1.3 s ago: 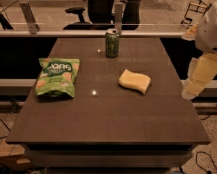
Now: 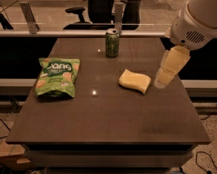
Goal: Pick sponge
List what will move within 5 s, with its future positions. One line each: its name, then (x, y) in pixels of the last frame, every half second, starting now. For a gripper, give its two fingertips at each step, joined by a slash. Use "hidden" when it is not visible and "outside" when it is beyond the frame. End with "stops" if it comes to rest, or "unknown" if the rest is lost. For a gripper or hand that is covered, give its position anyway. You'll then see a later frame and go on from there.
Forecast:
yellow sponge: (135, 82) (135, 82) (135, 82) (135, 82) (135, 82) (135, 82) (135, 82) (134, 83) (131, 88) (133, 85) (137, 80)
robot gripper: (159, 85)/(165, 35) (152, 85)/(159, 40) (144, 84)/(153, 45) (138, 86)/(148, 52) (134, 93)/(144, 62) (130, 99)/(141, 69) (129, 100)/(139, 71) (127, 100)/(137, 74) (127, 98)/(133, 81) (129, 94)/(135, 78) (133, 89)/(139, 72)

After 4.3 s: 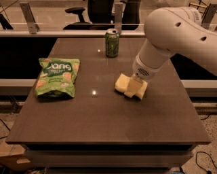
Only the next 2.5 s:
yellow sponge: (131, 87) (135, 81) (139, 74) (142, 64) (145, 57) (147, 49)
robot gripper: (128, 96)/(133, 80) (132, 90)/(138, 74) (136, 83)/(142, 66) (139, 74)/(145, 57) (142, 66)/(148, 49) (144, 60)/(150, 41)

